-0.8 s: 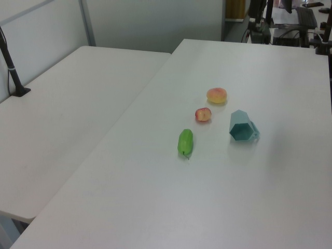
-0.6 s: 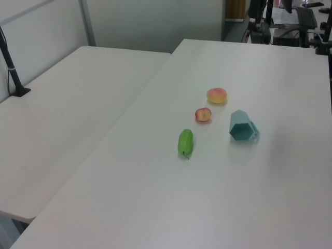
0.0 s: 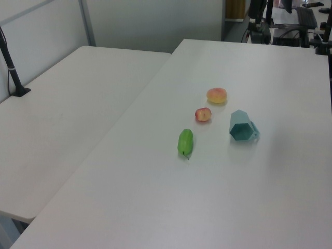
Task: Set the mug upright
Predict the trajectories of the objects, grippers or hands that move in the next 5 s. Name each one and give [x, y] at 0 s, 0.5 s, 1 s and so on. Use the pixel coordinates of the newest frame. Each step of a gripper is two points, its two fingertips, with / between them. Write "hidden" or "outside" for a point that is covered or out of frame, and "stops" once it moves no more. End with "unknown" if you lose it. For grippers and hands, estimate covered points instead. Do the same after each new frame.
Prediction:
teal hexagonal mug: [242, 126] [242, 126] [242, 126] [242, 126] [242, 126] [242, 126] [242, 126] [242, 125] [242, 124] [245, 117] [238, 104]
gripper: [260, 25]/[254, 31] [260, 27]/[255, 34] [255, 39]/[254, 47] [254, 68]/[254, 81] [247, 100]/[243, 120] [248, 105]/[245, 128] [249, 106]/[248, 130] [248, 111]/[248, 128] [247, 112]/[246, 119] [247, 111]/[247, 113] [242, 104]/[241, 106]

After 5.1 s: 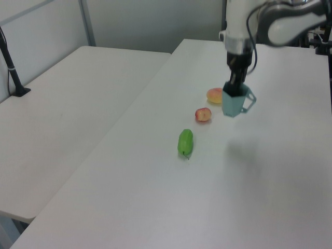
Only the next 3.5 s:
teal hexagonal mug: [236, 100] [243, 82] [242, 93] [239, 104] stops
gripper: [241, 96]/[240, 97] [247, 82]/[246, 82] [246, 92]/[245, 93] [242, 103]/[242, 103] [241, 98]/[240, 104] [242, 64]/[239, 72] [255, 43]/[247, 48] [268, 31]/[259, 36]

